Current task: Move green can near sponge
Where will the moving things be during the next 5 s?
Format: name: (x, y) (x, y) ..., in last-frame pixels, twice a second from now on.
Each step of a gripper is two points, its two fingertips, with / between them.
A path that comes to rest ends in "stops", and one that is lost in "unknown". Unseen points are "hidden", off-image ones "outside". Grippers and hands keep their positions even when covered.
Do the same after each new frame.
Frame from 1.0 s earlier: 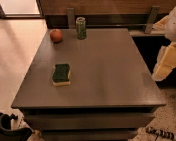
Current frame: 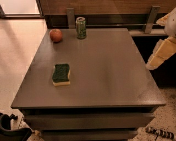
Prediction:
robot gripper: (149, 67)/(158, 22) (131, 42)/(149, 7) (117, 30)/(138, 2) (105, 23)/(127, 0) (97, 21)/(119, 0) (94, 23)/(115, 5) (89, 25)/(109, 9) (84, 26)/(103, 13) (78, 28)/(96, 18) (74, 31)/(89, 22) (76, 28)/(80, 23)

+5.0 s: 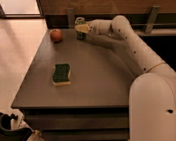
green can: (81, 29) (80, 28) (80, 28) (81, 26) (86, 23) (89, 28) (89, 38) (89, 54) (90, 66) stops
robot gripper: (76, 28)/(80, 23) (76, 27)/(80, 23) (76, 27)/(80, 22) (77, 25)/(81, 21) (81, 23)/(84, 18) (84, 27)/(87, 22) (84, 38)/(87, 31) (84, 55)/(88, 46) (86, 68)/(89, 57) stops

